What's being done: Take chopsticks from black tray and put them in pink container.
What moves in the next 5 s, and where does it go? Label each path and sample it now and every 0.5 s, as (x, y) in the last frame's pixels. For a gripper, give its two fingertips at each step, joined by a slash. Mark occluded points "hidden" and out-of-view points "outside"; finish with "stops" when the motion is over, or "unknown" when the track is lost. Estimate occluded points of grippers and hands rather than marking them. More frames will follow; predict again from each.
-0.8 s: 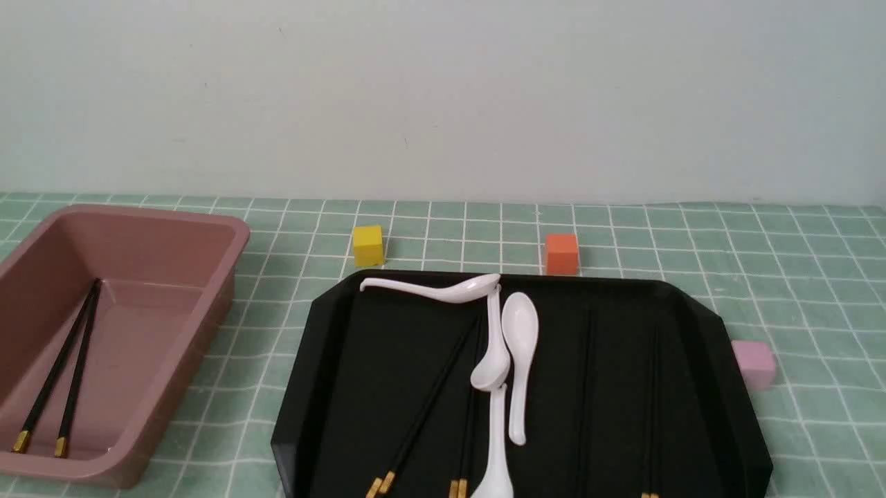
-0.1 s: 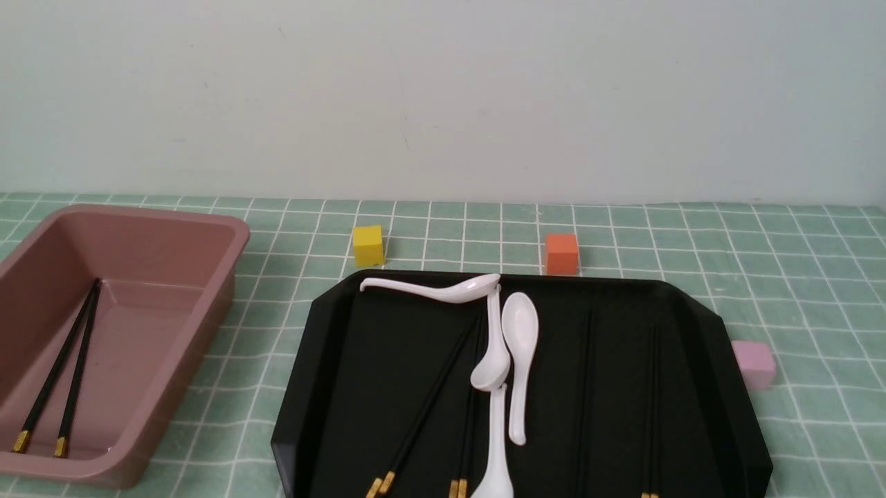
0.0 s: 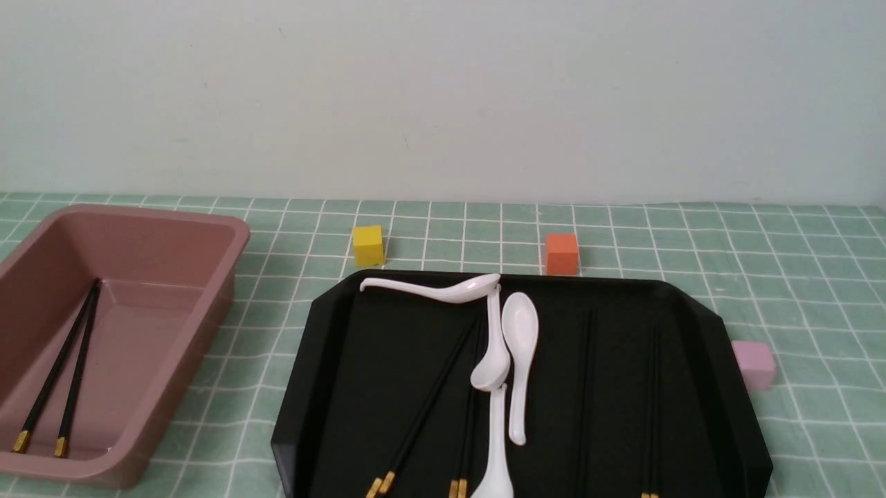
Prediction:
black chopstick with gold end: (419, 411) (419, 411) (419, 411) (419, 411) (419, 411) (419, 411) (419, 411) (418, 411) (418, 411) (420, 412) (391, 404)
black chopstick with gold end: (426, 408) (426, 408) (426, 408) (426, 408) (426, 408) (426, 408) (426, 408) (425, 408) (425, 408) (427, 410) (398, 401)
robot's left gripper: outside outside outside outside outside (350, 461)/(365, 461) (355, 443)/(394, 457) (371, 443)/(409, 457) (374, 445)/(411, 458) (395, 457)/(408, 461) (392, 442)/(406, 445)

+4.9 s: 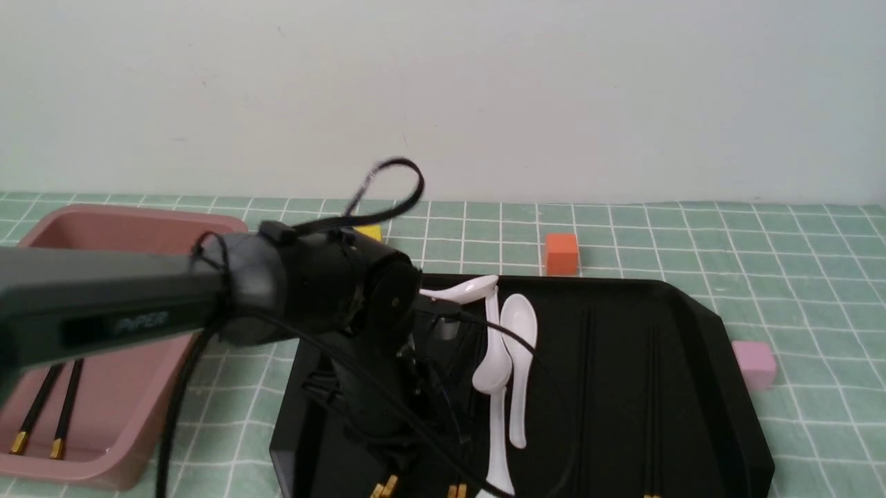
black chopstick with gold end: (421, 414) (274, 366) (127, 319) (87, 339) (102, 369) stops
black chopstick with gold end: (428, 411) (280, 361) (132, 311) (110, 332) (150, 369) stops
robot's left gripper: (399, 457)/(413, 460) (230, 350)/(247, 349) (46, 332)/(63, 328) (55, 370)/(91, 361) (73, 344)/(73, 344) (104, 465)/(104, 465) (86, 484)/(86, 484) outside outside outside outside

